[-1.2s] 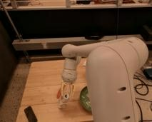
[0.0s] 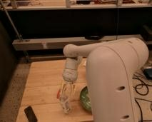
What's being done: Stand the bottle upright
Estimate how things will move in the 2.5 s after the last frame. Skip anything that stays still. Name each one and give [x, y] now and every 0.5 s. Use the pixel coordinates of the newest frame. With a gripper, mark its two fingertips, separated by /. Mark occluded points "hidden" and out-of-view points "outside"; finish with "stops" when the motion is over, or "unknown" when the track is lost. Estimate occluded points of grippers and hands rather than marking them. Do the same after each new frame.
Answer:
robot's right gripper: [72, 98]/[61, 98] [70, 97]/[64, 97] [71, 97]/[64, 96] [70, 100]/[65, 100] [71, 107]/[69, 107] [75, 108]/[71, 108]

